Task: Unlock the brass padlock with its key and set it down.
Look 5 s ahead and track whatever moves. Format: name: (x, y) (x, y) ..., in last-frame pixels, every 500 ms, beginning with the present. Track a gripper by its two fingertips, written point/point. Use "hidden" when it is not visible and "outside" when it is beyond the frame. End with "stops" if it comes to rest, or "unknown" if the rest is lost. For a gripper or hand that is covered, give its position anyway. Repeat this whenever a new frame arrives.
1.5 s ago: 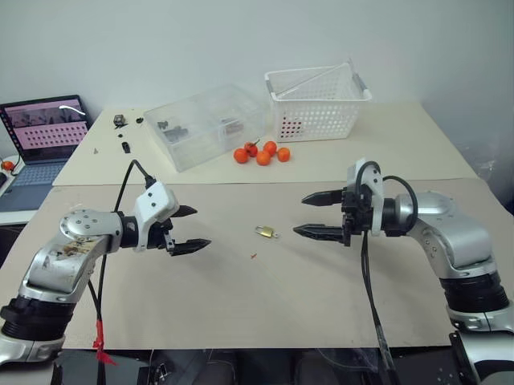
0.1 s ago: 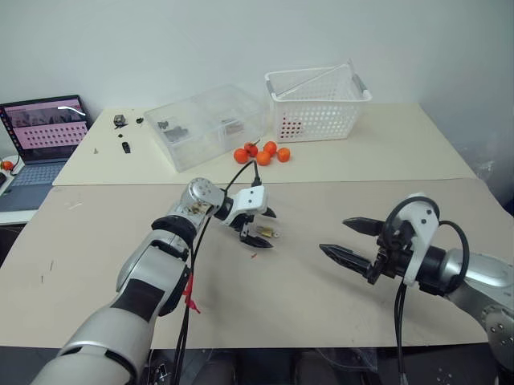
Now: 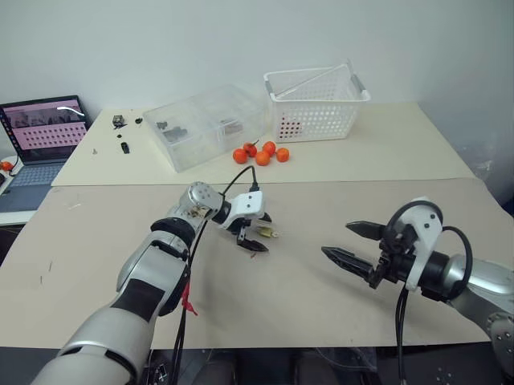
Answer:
brass padlock: (265, 232) (263, 237) (261, 242) (255, 249) stops
small silver key: (275, 235) (274, 239) (272, 243) (266, 249) (267, 249) (267, 249) (263, 249) (263, 249) stops
left gripper: (271, 221)/(269, 250) (267, 228)/(265, 250) (263, 235)/(261, 250) (254, 241)/(252, 253) (256, 240)/(255, 256) (259, 239)/(258, 259) (265, 225)/(266, 249) (258, 237)/(259, 258) (260, 231)/(263, 252) (256, 233)/(259, 254) (256, 234)/(258, 254)

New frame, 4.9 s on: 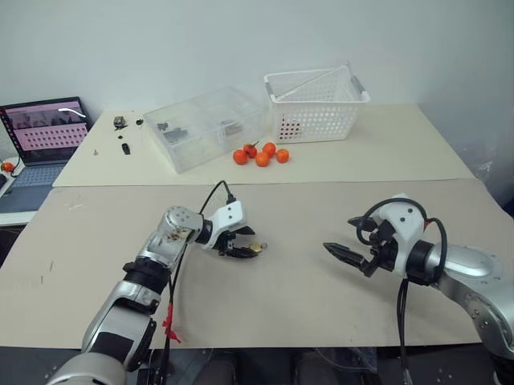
brass padlock: (254, 249) (253, 248) (253, 248) (252, 247) (251, 244) (249, 241) (258, 247) (265, 250) (267, 250) (264, 249) (257, 243)
small silver key: (264, 245) (264, 245) (263, 245) (263, 246) (259, 246) (256, 246) (265, 253) (273, 256) (276, 256) (272, 255) (266, 248)
left gripper: (255, 233)/(258, 254) (256, 236)/(259, 255) (257, 238)/(260, 255) (257, 241)/(260, 253) (255, 240)/(256, 251) (254, 239)/(252, 249) (263, 246)/(260, 256) (271, 248)/(267, 259) (274, 248)/(270, 260) (269, 247)/(265, 259) (262, 241)/(259, 252)
right gripper: (347, 221)/(323, 244) (346, 222)/(322, 245) (346, 224)/(322, 247) (345, 225)/(321, 247) (330, 223)/(313, 252) (316, 221)/(304, 257) (292, 223)/(287, 248) (285, 233)/(280, 253) (286, 240)/(281, 260) (287, 240)/(282, 260) (291, 243)/(287, 262)

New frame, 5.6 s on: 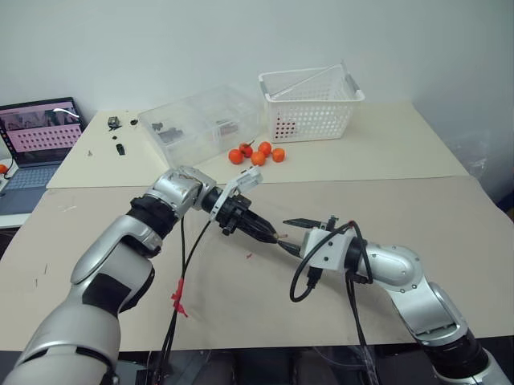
brass padlock: (273, 235) (268, 243) (270, 243) (270, 243) (272, 243) (276, 240) (280, 236) (281, 234) (277, 242) (272, 249) (273, 255)
small silver key: (283, 237) (278, 246) (280, 245) (280, 244) (283, 246) (286, 242) (289, 239) (290, 237) (286, 245) (282, 252) (282, 259)
left gripper: (277, 235)/(277, 242) (272, 242)/(271, 251) (275, 242)/(274, 251) (275, 242)/(274, 251) (277, 242)/(276, 252) (281, 238)/(279, 248) (285, 234)/(282, 244) (287, 232)/(284, 243) (282, 240)/(280, 250) (277, 248)/(276, 257) (278, 254)/(276, 264)
right gripper: (283, 222)/(277, 241) (284, 228)/(278, 247) (282, 236)/(279, 245) (282, 238)/(281, 245) (284, 233)/(279, 247) (286, 233)/(283, 244) (289, 234)/(286, 240) (290, 234)/(288, 238) (289, 235)/(288, 247) (289, 236)/(287, 255) (287, 238)/(285, 260)

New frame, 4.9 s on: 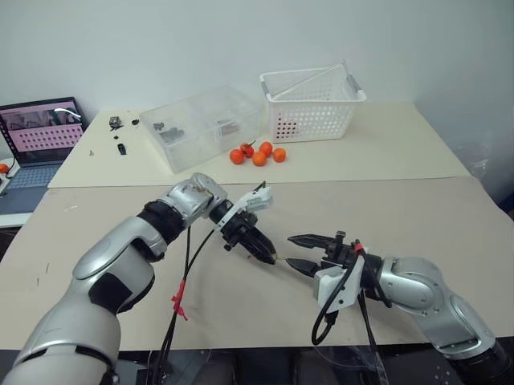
brass padlock: (271, 255) (278, 256) (279, 254) (280, 254) (281, 254) (282, 252) (286, 247) (291, 241) stops
small silver key: (281, 258) (288, 260) (289, 258) (290, 258) (290, 257) (292, 255) (297, 249) (302, 242) (305, 239) stops
left gripper: (276, 254)/(275, 264) (283, 254)/(280, 265) (284, 253)/(282, 263) (285, 252)/(283, 263) (286, 251)/(284, 262) (287, 247)/(284, 260) (286, 232)/(285, 251) (285, 217)/(286, 241) (283, 208)/(285, 232) (282, 215)/(281, 218) (283, 226)/(281, 230)
right gripper: (288, 238)/(285, 259) (284, 239)/(283, 261) (284, 242)/(283, 264) (285, 246)/(283, 262) (286, 249)/(284, 261) (287, 250)/(285, 259) (291, 244)/(289, 252) (296, 238)/(294, 246) (298, 235)/(295, 243) stops

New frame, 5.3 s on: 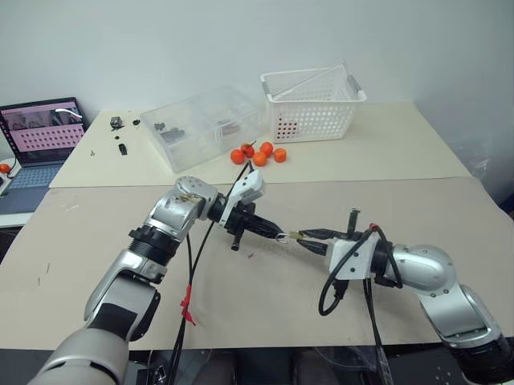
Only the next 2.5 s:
brass padlock: (292, 236) (291, 233) (282, 238) (271, 242) (274, 247) (277, 253)
small silver key: (306, 236) (305, 233) (296, 236) (284, 240) (286, 245) (288, 250)
left gripper: (284, 233)/(281, 237) (267, 219)/(267, 235) (249, 212)/(249, 238) (234, 221)/(234, 251) (239, 224)/(239, 255) (242, 224)/(243, 255)
right gripper: (299, 232)/(296, 240) (299, 229)/(296, 236) (289, 232)/(288, 240) (276, 236)/(277, 244) (283, 232)/(286, 250) (304, 227)/(308, 254)

